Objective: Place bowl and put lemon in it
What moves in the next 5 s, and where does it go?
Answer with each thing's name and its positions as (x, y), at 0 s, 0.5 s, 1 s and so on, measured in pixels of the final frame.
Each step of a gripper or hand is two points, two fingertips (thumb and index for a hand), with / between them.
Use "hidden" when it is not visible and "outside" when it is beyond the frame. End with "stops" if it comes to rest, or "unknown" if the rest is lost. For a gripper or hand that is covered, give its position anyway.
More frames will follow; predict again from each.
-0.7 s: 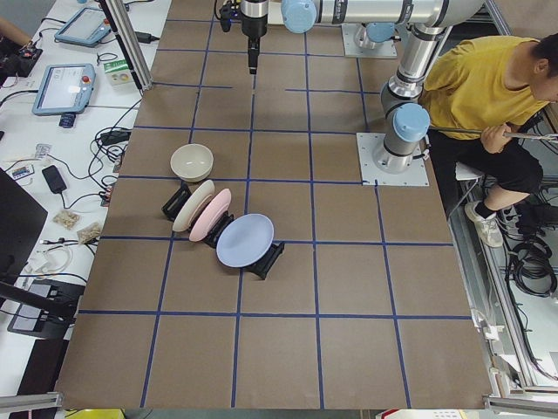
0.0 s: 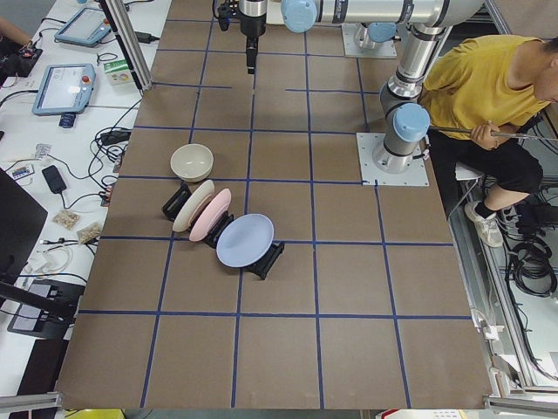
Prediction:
cream bowl: (192, 162) (192, 162) (192, 162) (192, 162) (193, 160) (194, 157) (202, 143) (225, 104) (240, 81) (242, 80) (245, 79)
long reacher stick with green handle: (504, 134) (504, 133) (504, 133) (504, 133) (492, 150) (481, 167) (471, 179) (465, 178) stops
left gripper: (251, 74)/(251, 71) (223, 122)/(221, 118) (204, 155)/(201, 150) (190, 180)/(187, 173) (191, 178)/(188, 172) (191, 177)/(189, 172) (200, 163)/(197, 158) (225, 120)/(222, 116) (239, 93)/(236, 90) (236, 89)/(233, 85) (233, 85)/(230, 80)
hand on the left: (497, 128)/(495, 139) (498, 128)/(496, 138) (499, 127)/(497, 138) (500, 127)/(498, 138) outside outside outside outside (516, 113)/(517, 120) (514, 115)/(516, 123) (513, 118)/(514, 126)
hand on the right: outside outside outside outside outside outside (475, 184)/(481, 196) (466, 182)/(470, 193) (461, 181)/(463, 191) stops

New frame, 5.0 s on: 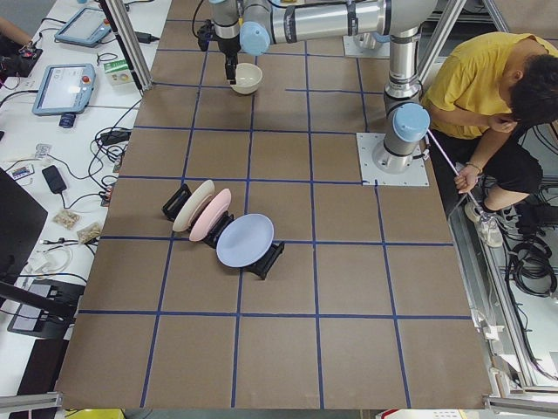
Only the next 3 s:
yellow lemon: hidden (245, 59) (245, 66) (244, 76) stops
long reacher stick with green handle: (461, 179) (463, 182) (473, 181) (489, 179) (509, 134) (530, 108) (550, 99)
left gripper: (233, 85)/(230, 79) (241, 76)/(240, 72) (244, 74)/(244, 71) (243, 76)/(243, 72) (245, 73)/(245, 69) stops
right gripper: outside (245, 65)/(245, 58) (244, 71)/(245, 64) (243, 80)/(244, 74) (243, 70)/(244, 65) (243, 63)/(244, 58) (245, 61)/(245, 56)
hand on the left: (513, 118)/(514, 126) (471, 139)/(468, 148) (458, 135)/(454, 145) (460, 116)/(458, 128) (449, 120)/(449, 131) (482, 116)/(483, 125) (539, 103)/(541, 111)
hand on the right: (461, 182)/(463, 193) (461, 182)/(463, 194) (468, 175)/(469, 186) (478, 164)/(480, 174) (492, 128)/(489, 137) (497, 104)/(494, 114) (498, 91)/(497, 101)

